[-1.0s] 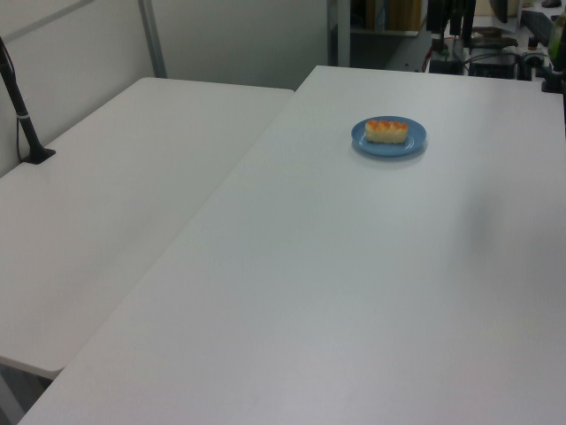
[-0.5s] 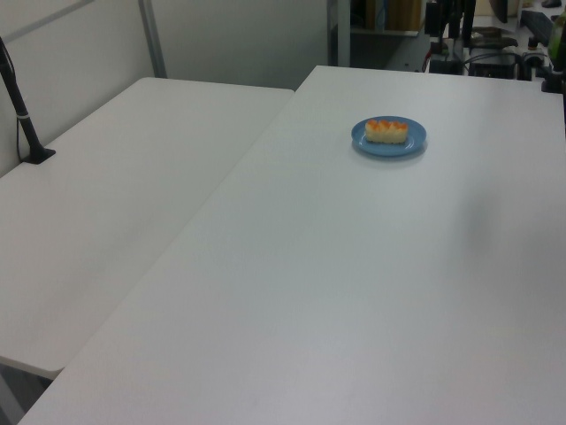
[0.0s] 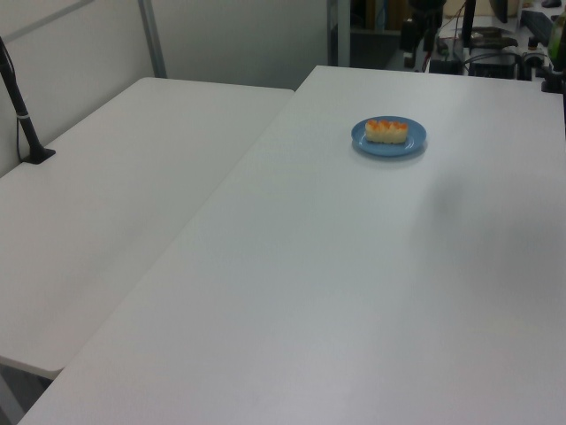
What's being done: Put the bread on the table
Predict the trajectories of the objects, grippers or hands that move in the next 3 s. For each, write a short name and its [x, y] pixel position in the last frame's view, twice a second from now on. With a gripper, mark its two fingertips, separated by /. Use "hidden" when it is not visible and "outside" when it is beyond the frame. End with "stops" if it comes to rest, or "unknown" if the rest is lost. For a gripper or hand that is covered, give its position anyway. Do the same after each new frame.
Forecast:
yellow bread with orange top: [386, 132] [386, 132] [386, 132] [388, 107] [421, 122] [435, 180] [432, 206]
gripper: [427, 53]/[410, 68] [400, 93]/[386, 110] [395, 124]/[385, 143] [388, 109]/[383, 118] [427, 121]/[425, 131] [442, 181]/[437, 195] [427, 144]/[416, 166]

